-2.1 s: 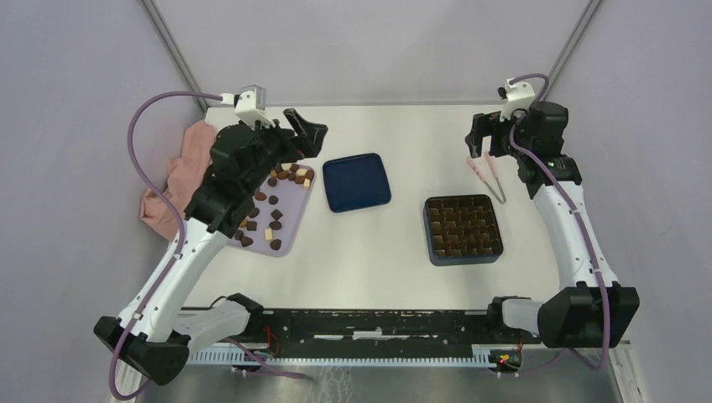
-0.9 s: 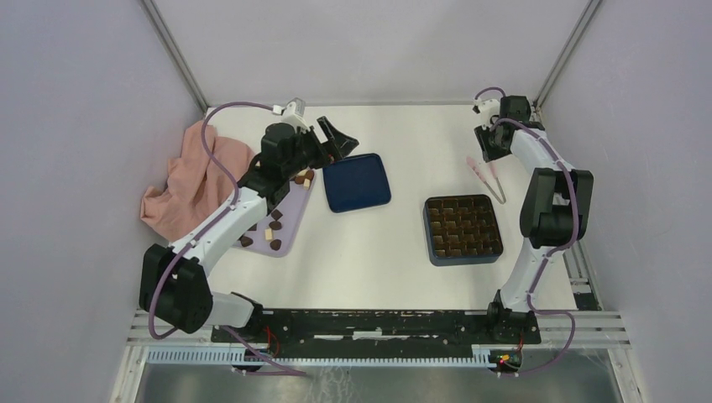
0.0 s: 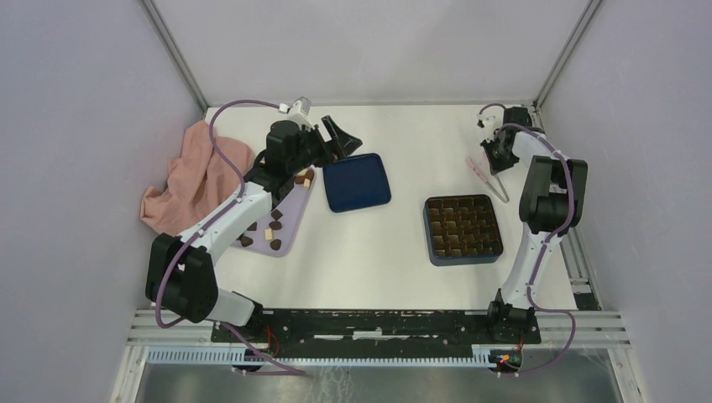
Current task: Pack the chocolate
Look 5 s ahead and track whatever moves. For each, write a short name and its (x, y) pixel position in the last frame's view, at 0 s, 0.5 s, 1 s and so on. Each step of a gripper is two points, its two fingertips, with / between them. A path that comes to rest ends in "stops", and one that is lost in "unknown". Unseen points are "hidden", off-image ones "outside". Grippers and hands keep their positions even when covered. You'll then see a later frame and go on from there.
pink-tipped tongs: (489, 176) (489, 154) (451, 124) (429, 129) (419, 134) (417, 142) (406, 143) (389, 132) (395, 125) (398, 119) (396, 118)
robot's left gripper: (341, 148)/(361, 141) (355, 135)/(370, 132) (388, 116)/(395, 131) (409, 116)/(414, 130) (426, 126)/(430, 137) (434, 134)/(434, 134) (428, 139)/(428, 139) (395, 121)/(395, 121) (401, 115)/(401, 115) stops
robot's right gripper: (494, 172)/(495, 172) (492, 147)/(492, 147) (446, 118)/(446, 118) (417, 122)/(417, 122) (413, 128)/(413, 128) (411, 135)/(411, 135) (410, 141)/(410, 138) (421, 154)/(430, 119) (402, 160)/(412, 128) (389, 154)/(393, 129) (389, 153)/(391, 133)

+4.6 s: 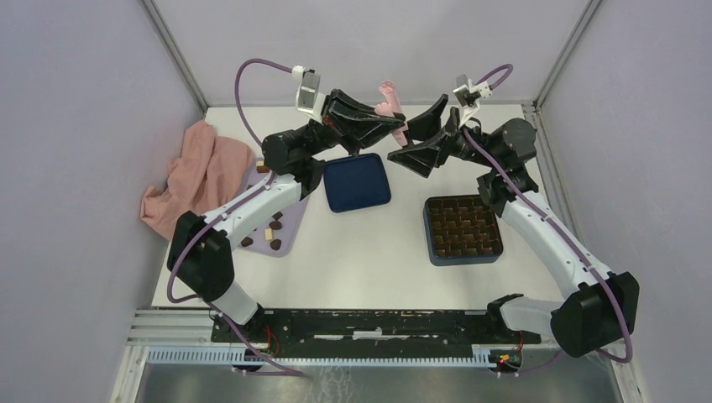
robot's left gripper: (404, 118)/(404, 118) (402, 117)/(402, 117) (401, 116)/(401, 116) (395, 113)/(395, 113) (393, 111)/(393, 111) (393, 111)/(393, 111) (393, 107)/(392, 112) (380, 101)/(379, 120) (376, 99)/(376, 118) (395, 102)/(395, 109) (388, 100)/(388, 100)

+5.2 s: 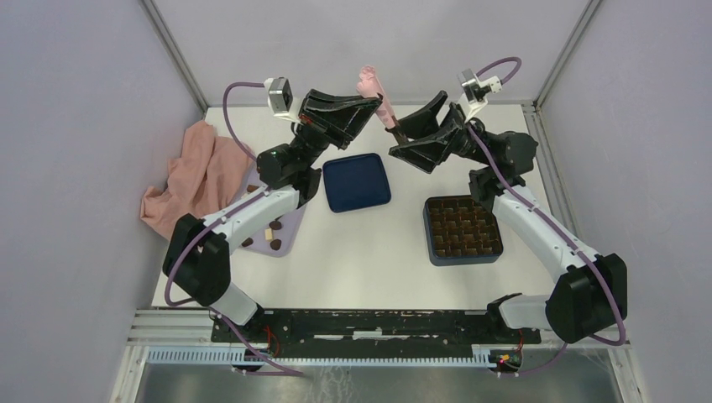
pink-tipped tongs: (385, 110) (389, 112) (389, 112) (389, 112) (388, 112) (388, 113) (390, 112) (393, 110) (393, 109) (392, 127) (390, 150)
robot's left gripper: (380, 96)/(380, 96) (387, 97)/(387, 97) (385, 93)/(385, 93) (384, 92)/(384, 92) (381, 91)/(381, 91) (382, 93)/(382, 93) (383, 90)/(380, 97) (364, 102)/(361, 113) (325, 114)/(342, 116) (301, 186)/(316, 183) (296, 211)/(308, 211)
robot's right gripper: (389, 148)/(387, 126) (380, 143)/(379, 131) (380, 138)/(378, 129) (379, 140)/(378, 128) (378, 141)/(377, 129) (377, 140)/(376, 131) (377, 137)/(376, 132) (380, 136)/(380, 130) (389, 127)/(393, 120) (394, 152)/(398, 144) (394, 167)/(398, 159)

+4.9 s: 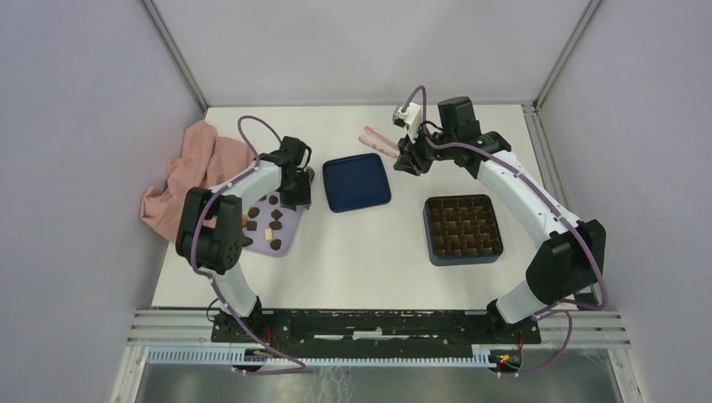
pink-tipped tongs: (390, 149) (388, 153) (388, 155) (397, 156) (396, 170) (378, 203) (363, 225) (353, 223) (349, 226) (346, 227) (348, 219)
lilac tray of chocolates: (266, 205) (270, 206) (299, 219) (309, 220) (316, 220) stops
dark blue square lid: (356, 183) (356, 183) (374, 183) (384, 182) (390, 181) stops
dark square chocolate: (276, 215) (281, 216) (309, 227) (322, 228) (329, 228) (329, 228) (329, 228) (328, 228) (327, 227) (325, 227) (324, 218)
dark rounded chocolate: (275, 225) (280, 226) (310, 238) (323, 239) (332, 239) stops
robot's left gripper: (296, 208)/(308, 207) (307, 216)/(311, 215) (336, 225)/(338, 226) (355, 225)/(358, 226) (327, 193)/(345, 198) (291, 158)/(322, 155) (263, 158)/(296, 150) (262, 161)/(294, 152) (258, 163)/(290, 154) stops
robot's right gripper: (394, 166)/(398, 158) (392, 169)/(396, 162) (393, 171)/(396, 164) (405, 175)/(409, 168) (411, 174)/(415, 167) (391, 210)/(393, 202) (378, 233)/(378, 224) (370, 228)/(369, 220) (367, 231)/(366, 223) stops

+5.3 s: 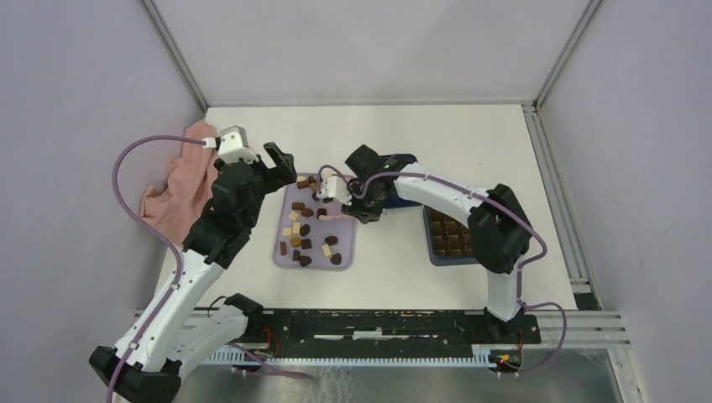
pink-tipped tongs: (349, 213) (404, 198) (456, 204) (462, 213) (461, 213) (452, 205) (412, 216) (371, 233) (359, 235) stops
dark square chocolate: (323, 212) (378, 190) (432, 192) (437, 203) (435, 205) (435, 206) hidden hidden hidden hidden hidden
robot's left gripper: (258, 164)/(290, 154) (280, 160)/(310, 151) (296, 160)/(325, 152) (298, 158)/(327, 151) (298, 158)/(326, 151) (297, 157)/(326, 150) (292, 146)/(321, 138) (281, 148)/(311, 139) stops
robot's right gripper: (363, 221)/(363, 213) (421, 201)/(423, 193) (469, 218)/(472, 211) (474, 225)/(477, 218) (473, 229)/(476, 221) (468, 216)/(472, 207) (414, 227)/(413, 218) (382, 238)/(381, 229) (375, 239)/(373, 229) stops

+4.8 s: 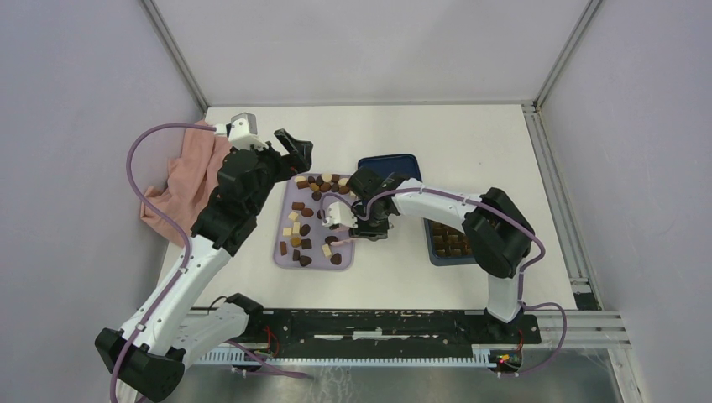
pink-tipped tongs: (357, 236) (357, 236) (357, 236) (358, 228) (373, 201) (417, 185) (475, 208) (476, 214) (476, 212) (469, 209) (427, 206)
dark rounded chocolate: (332, 239) (332, 239) (332, 239) (332, 230) (345, 198) (390, 177) (450, 196) (452, 203) (449, 205) (449, 205) hidden
robot's left gripper: (280, 151)/(309, 142) (280, 151)/(309, 142) (280, 151)/(309, 142) (279, 152)/(308, 143) (279, 152)/(308, 143) (290, 152)/(319, 143) (300, 150)/(329, 142) (296, 148)/(325, 141) (297, 149)/(325, 142) (297, 149)/(325, 142) (288, 158)/(318, 150)
robot's right gripper: (372, 239)/(371, 230) (371, 240)/(370, 230) (371, 239)/(370, 232) (371, 236)/(370, 229) (378, 211)/(378, 204) (440, 192)/(442, 185) (488, 224)/(491, 218) (488, 227)/(491, 221) (486, 228)/(491, 220) (484, 218)/(488, 210) (424, 221)/(424, 211)

